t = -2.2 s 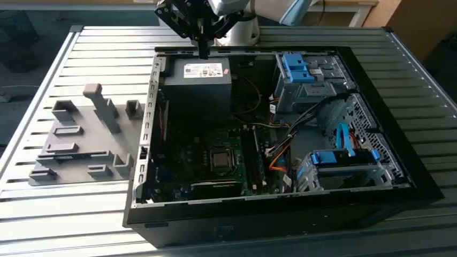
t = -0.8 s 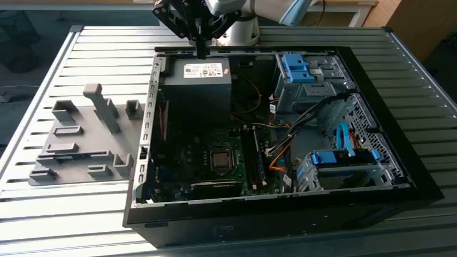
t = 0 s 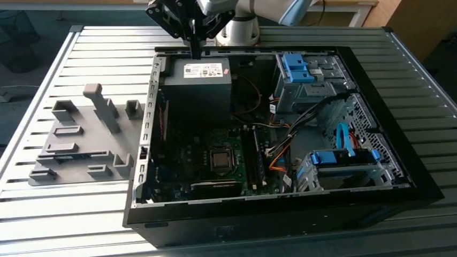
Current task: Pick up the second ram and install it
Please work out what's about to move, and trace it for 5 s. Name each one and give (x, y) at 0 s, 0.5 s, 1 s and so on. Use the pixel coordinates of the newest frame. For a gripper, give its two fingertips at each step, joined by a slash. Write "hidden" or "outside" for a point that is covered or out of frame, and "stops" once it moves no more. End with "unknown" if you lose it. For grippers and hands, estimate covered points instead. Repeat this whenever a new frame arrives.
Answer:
gripper: (196, 61)/(196, 61) (194, 62)/(193, 62) (192, 62)/(191, 62) (190, 62)/(190, 62) (189, 62)/(188, 62) (187, 62)/(187, 62) (186, 62)/(185, 62) (184, 62)/(184, 62) (183, 63)/(182, 63) (181, 63)/(181, 63) (179, 63)/(179, 63)

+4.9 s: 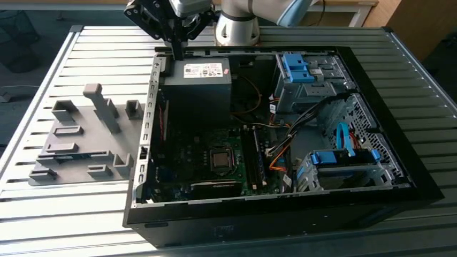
gripper: (179, 63)/(179, 63) (177, 63)/(177, 63) (175, 63)/(175, 63) (173, 63)/(173, 63) (171, 63)/(171, 63) (169, 64)/(168, 64) (165, 64)/(165, 64) (162, 64)/(161, 64) (158, 64)/(158, 64) (155, 64)/(154, 64) (151, 65)/(151, 65)

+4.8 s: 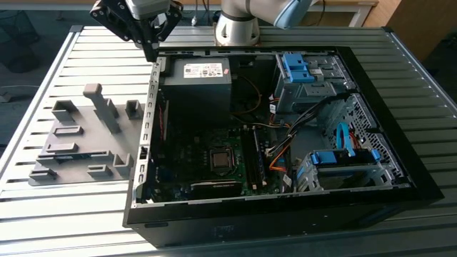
gripper: (153, 65)/(152, 65) (149, 65)/(149, 65) (144, 65)/(144, 65) (140, 67)/(139, 67) (134, 72)/(133, 72) (126, 76)/(125, 76) (115, 77)/(115, 77) (106, 78)/(106, 78) (105, 78)/(105, 78) (105, 78)/(105, 78) (100, 78)/(100, 78)

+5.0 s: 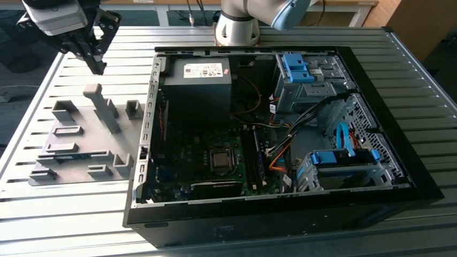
gripper: (100, 78)/(100, 78) (93, 78)/(93, 78) (81, 79)/(81, 79) (70, 82)/(69, 82) (57, 86)/(57, 86) (41, 88)/(40, 88) (31, 89)/(30, 89) stops

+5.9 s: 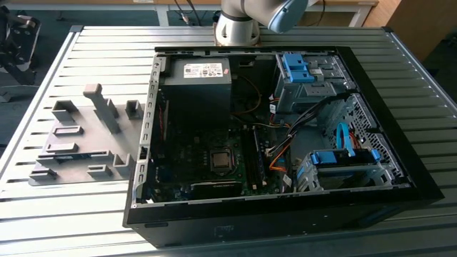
gripper: (28, 89)/(28, 89) (28, 89)/(27, 89) (27, 89)/(26, 89) (26, 89)/(26, 89) (25, 89)/(24, 89) (23, 89)/(23, 89) (22, 89)/(22, 89) stops

